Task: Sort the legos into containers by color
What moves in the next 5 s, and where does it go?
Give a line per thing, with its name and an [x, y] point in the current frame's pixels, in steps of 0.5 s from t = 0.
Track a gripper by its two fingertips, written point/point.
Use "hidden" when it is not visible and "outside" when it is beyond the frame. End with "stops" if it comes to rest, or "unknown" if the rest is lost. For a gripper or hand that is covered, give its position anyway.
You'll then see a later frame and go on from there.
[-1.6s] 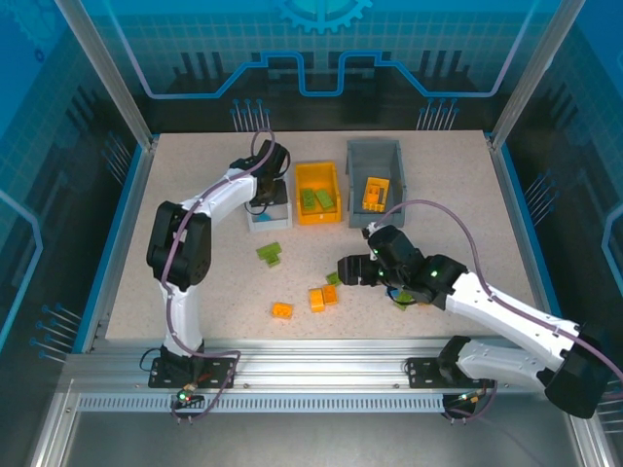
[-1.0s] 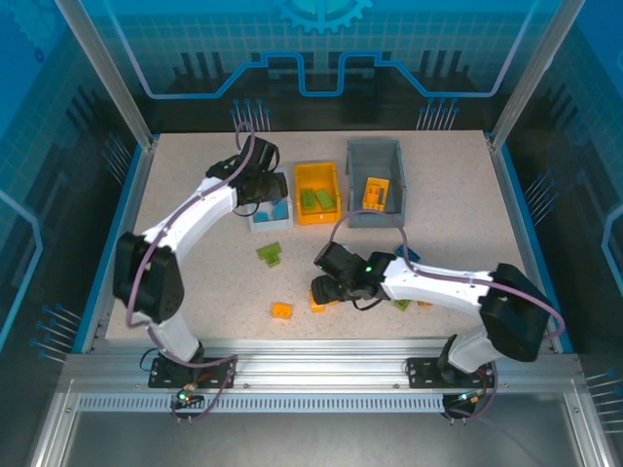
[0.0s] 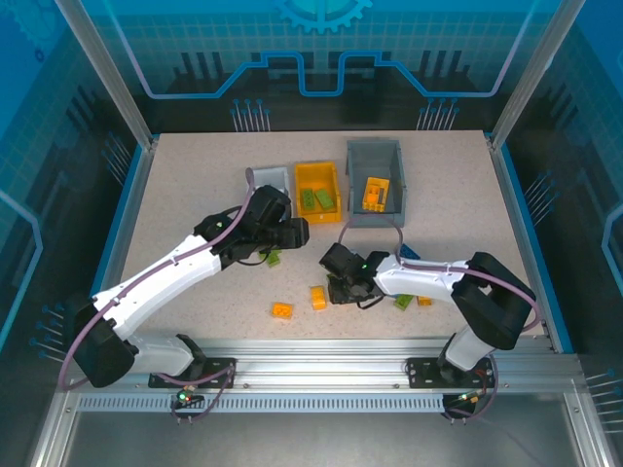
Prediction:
robot's left gripper: [279, 232]/[302, 231] [295, 249]/[318, 249] [309, 260]/[332, 263] [310, 265]/[333, 267] [299, 266]/[323, 268] [255, 262]/[282, 254] [259, 270]/[282, 262] [269, 262]/[278, 258] [308, 217]/[318, 216] [311, 185]/[321, 184] [308, 189]/[326, 187]
robot's right gripper: [337, 294]/[348, 292] [364, 246]/[376, 246] [369, 196]/[379, 197] [367, 177]/[379, 179] [364, 165]/[384, 169] [352, 206]/[376, 204] [331, 288]/[356, 276] [328, 289]/[352, 278] [355, 256]/[380, 254] [365, 243]/[389, 245] [371, 252]/[396, 254]

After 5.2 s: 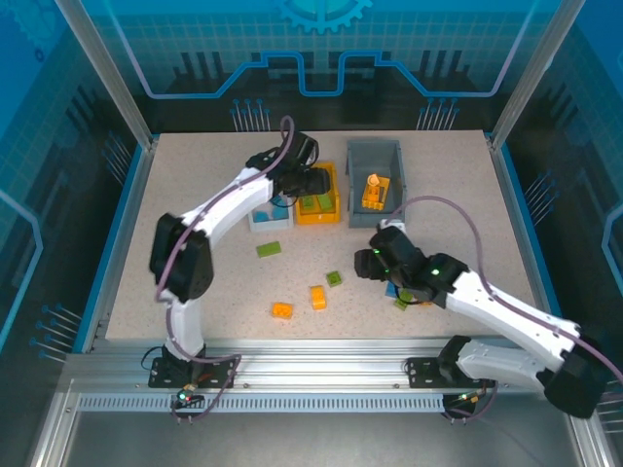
curved orange lego brick: [318, 298] hidden hidden hidden hidden [362, 186] [355, 187] stops
blue lego brick: [393, 284] hidden hidden [393, 284] [393, 284] [393, 284] hidden hidden [392, 284] [379, 276] [326, 235]
robot's left gripper: [305, 188]/[324, 186] [269, 254]/[289, 251] [242, 288]/[261, 283] [258, 285]/[276, 279] [301, 271]/[321, 270] [306, 272]/[326, 272] [358, 276]/[381, 281] [383, 281]/[406, 288] [381, 275]/[398, 280] [383, 276]/[393, 280] [315, 214]/[326, 214]
robot's right gripper: [362, 258]/[388, 257] [316, 296]/[339, 289] [313, 299]/[326, 296] [336, 248]/[346, 248] [367, 179]/[375, 181] [356, 174]/[373, 178] [389, 173]/[408, 178] [427, 243]/[450, 249] [430, 258]/[452, 265] [429, 260]/[450, 267] [395, 260]/[413, 262]

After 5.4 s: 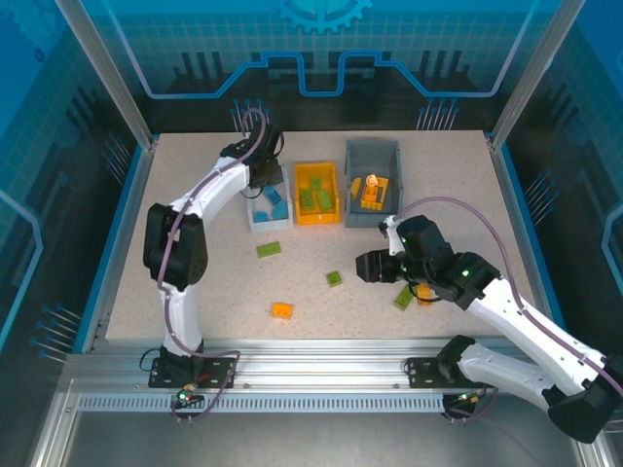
blue lego brick: [265, 191] [264, 198] [264, 203] stops
orange lego brick: [282, 310] [282, 310] [282, 310] [282, 310] hidden hidden hidden [357, 198] [356, 203] stops
robot's left gripper: [261, 179]/[271, 178] [259, 189]/[276, 186] [251, 184]/[272, 178] [217, 281]/[235, 271] [214, 300]/[231, 288] [245, 269]/[260, 259] [312, 266]/[330, 264] [329, 276]/[349, 278] [381, 270]/[406, 271] [393, 278]/[419, 277] [395, 274]/[418, 272]
robot's right gripper: [358, 263]/[377, 259] [357, 260]/[377, 257] [317, 296]/[337, 279] [284, 326]/[296, 299] [279, 315]/[284, 304] [331, 235]/[340, 230] [360, 172]/[369, 173] [360, 171]/[379, 173] [404, 190]/[429, 193] [443, 234]/[472, 243] [447, 245]/[475, 253]

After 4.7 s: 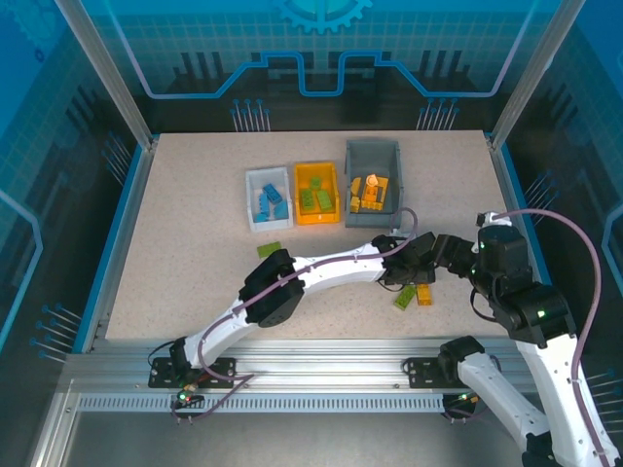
small green lego brick: hidden [334, 278] [334, 278] [334, 278] [334, 278] [334, 278] hidden hidden hidden hidden [318, 207]
robot's left gripper: [397, 276]/[423, 274] [392, 273]/[411, 271] [362, 272]/[372, 272] [268, 213]/[278, 209] [260, 186]/[269, 183] [257, 188]/[274, 183] [265, 221]/[285, 217] [262, 271]/[278, 267] [269, 264]/[285, 259] [280, 254]/[295, 250] [288, 257]/[305, 253]
robot's right gripper: [443, 240]/[472, 248] [446, 245]/[475, 254] [438, 247]/[465, 254] [346, 263]/[368, 252] [313, 259]/[335, 249] [309, 258]/[334, 248] [319, 280]/[343, 270] [328, 278]/[338, 275] [310, 210]/[320, 208] [307, 196]/[321, 194] [315, 186]/[335, 182]

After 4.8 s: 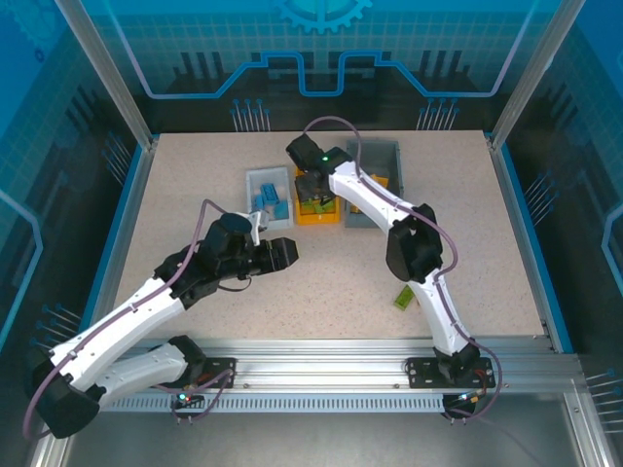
blue lego brick: hidden hidden hidden hidden [408, 255] [408, 256] [398, 260] [360, 256] [300, 233] [272, 209] [271, 200]
robot's left gripper: [281, 255]/[298, 251] [326, 268]/[346, 268] [381, 277]/[405, 281] [389, 261]/[415, 257] [390, 257]/[413, 246] [392, 265]/[409, 252] [397, 260]/[402, 255] [349, 275]/[353, 271] [291, 259]/[295, 255] [253, 191]/[258, 187] [255, 202]/[266, 198]
robot's right gripper: [307, 193]/[325, 190] [365, 203]/[389, 201] [428, 240]/[455, 245] [447, 246]/[474, 253] [446, 248]/[473, 255] [447, 250]/[474, 257] [447, 252]/[474, 259] [445, 253]/[472, 260] [396, 253]/[419, 252] [329, 254]/[351, 245] [330, 249]/[352, 241]

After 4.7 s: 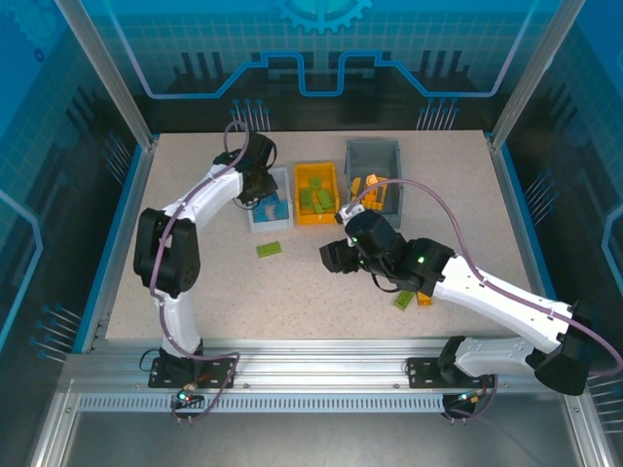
robot's left gripper: [257, 195]/[263, 192] [253, 204]/[267, 198] [256, 198]/[271, 193] [266, 195]/[271, 192] [293, 215]/[313, 210] [344, 278]/[362, 280] [349, 270]/[367, 272] [350, 270]/[368, 271] [350, 267]/[369, 268] [319, 248]/[340, 248] [312, 252]/[334, 252]
robot's right gripper: [326, 249]/[348, 240] [334, 251]/[356, 243] [354, 253]/[378, 250] [339, 254]/[361, 250] [397, 265]/[422, 272] [416, 301]/[441, 310] [418, 304]/[438, 311] [417, 291]/[432, 297] [419, 282]/[428, 285] [370, 209]/[380, 209] [370, 200]/[384, 201]

